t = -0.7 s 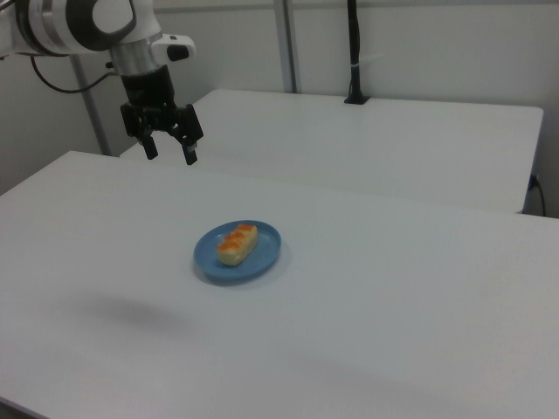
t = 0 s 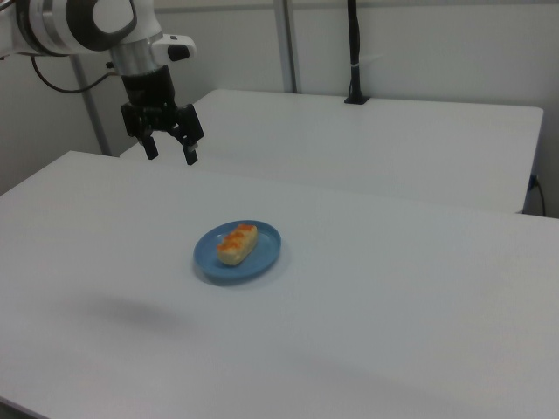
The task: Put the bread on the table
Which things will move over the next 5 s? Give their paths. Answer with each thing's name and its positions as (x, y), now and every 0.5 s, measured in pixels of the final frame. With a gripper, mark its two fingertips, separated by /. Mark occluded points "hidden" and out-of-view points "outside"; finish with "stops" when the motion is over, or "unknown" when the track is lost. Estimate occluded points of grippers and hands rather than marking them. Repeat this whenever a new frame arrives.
golden bread loaf: (238, 244) (238, 244) (238, 244) (238, 244) (238, 244) (238, 243) (238, 242) (253, 242) (292, 242) (308, 255) (322, 269)
gripper: (193, 163)/(157, 159) (193, 164)/(156, 159) (207, 171)/(170, 167) (235, 204)/(201, 200) (249, 236)/(216, 231) (252, 247)/(221, 242) (246, 251)/(229, 248) (250, 238)/(235, 236) (297, 242)/(281, 241) (342, 276)/(323, 276) (349, 285)/(319, 284)

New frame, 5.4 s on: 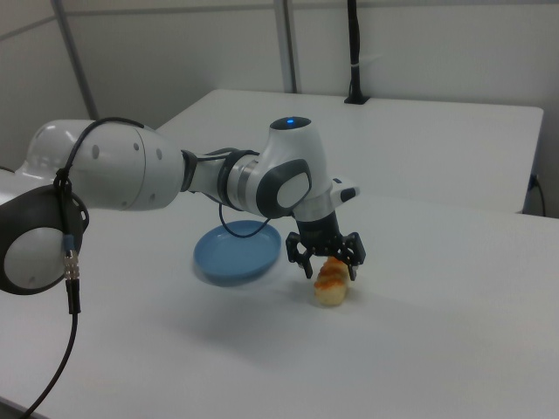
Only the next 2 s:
gripper: (354, 279)/(313, 278) (315, 232)/(278, 229) (229, 180)/(194, 177) (195, 162)/(160, 159) (196, 161)/(161, 158)

